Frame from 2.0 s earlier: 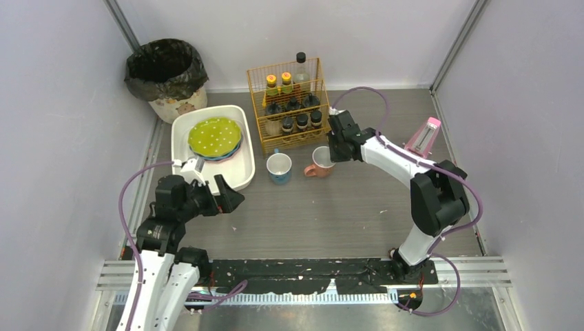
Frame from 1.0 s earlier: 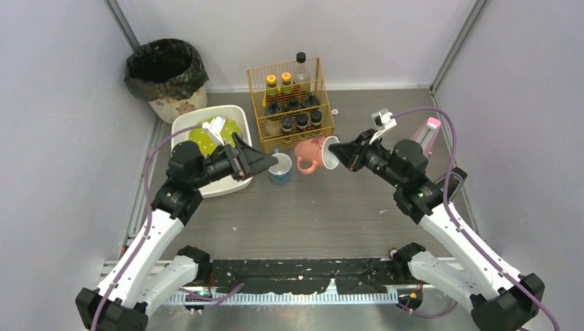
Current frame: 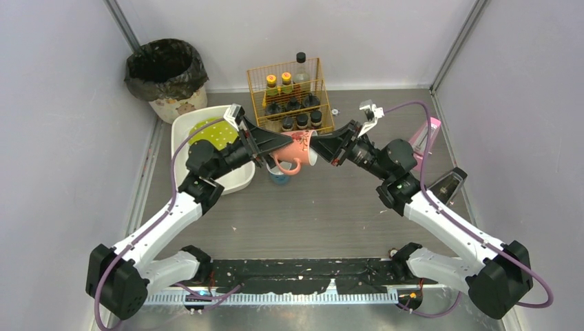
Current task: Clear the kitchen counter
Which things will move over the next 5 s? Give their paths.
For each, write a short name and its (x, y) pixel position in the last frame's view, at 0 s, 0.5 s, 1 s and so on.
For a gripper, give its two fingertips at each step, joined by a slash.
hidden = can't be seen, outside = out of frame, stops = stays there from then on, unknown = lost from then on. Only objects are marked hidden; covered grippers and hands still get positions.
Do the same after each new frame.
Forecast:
pink mug: (296, 150) (282, 148) (264, 148) (225, 158) (201, 170) (197, 176) stops
robot's left gripper: (295, 148)/(291, 137) (292, 146)/(288, 137) (255, 145)/(264, 137) (206, 153)/(225, 148) (185, 158)/(205, 158) (185, 170)/(204, 171) (184, 171)/(206, 171) (179, 170)/(207, 166) (198, 169)/(226, 168) (214, 187)/(240, 190) (213, 185)/(239, 190)
robot's right gripper: (306, 139)/(307, 138) (303, 142)/(310, 133) (317, 152)/(336, 140) (330, 160)/(352, 148) (334, 166)/(358, 152) (334, 166)/(357, 152) (330, 166)/(353, 154) (320, 164)/(343, 154) (298, 155)/(319, 151) (289, 166)/(303, 164) (293, 166)/(294, 166)

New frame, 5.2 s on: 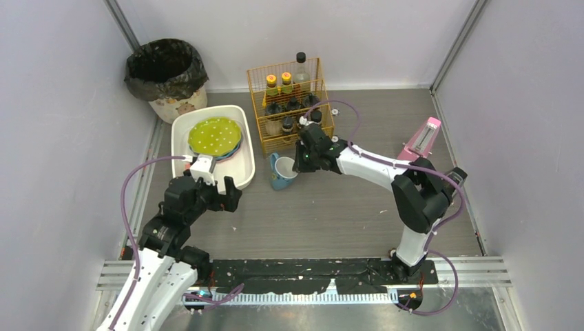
blue mug: (283, 172) (284, 176) (283, 161) (282, 154) (279, 149) (264, 142) (244, 147) (233, 163) (232, 171) stops
robot's left gripper: (215, 186)/(241, 191) (230, 183)/(252, 186) (254, 164)/(265, 166) (271, 158)/(276, 162) (278, 154)/(279, 156) (260, 149)/(271, 151) (228, 149)/(248, 153) (222, 156)/(239, 163) (226, 168)/(241, 176) (222, 164)/(244, 176) (200, 149)/(230, 156)
robot's right gripper: (294, 170)/(296, 169) (298, 176)/(299, 176) (296, 162)/(297, 162) (294, 153)/(294, 154) (293, 151)/(293, 152) (306, 145)/(311, 151) (324, 147)/(340, 151) (335, 151)/(354, 152) (336, 151)/(356, 152) (342, 153)/(364, 152) (372, 146)/(401, 146)

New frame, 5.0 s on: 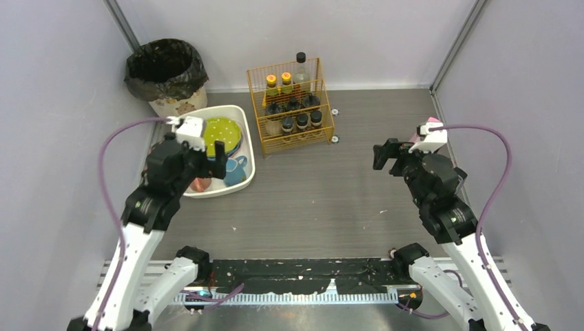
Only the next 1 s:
robot's left gripper: (195, 149)/(226, 155) (138, 179)/(172, 169) (120, 191)/(152, 176)
robot's right gripper: (376, 146)/(406, 147) (424, 147)/(458, 157) (437, 149)/(472, 162)

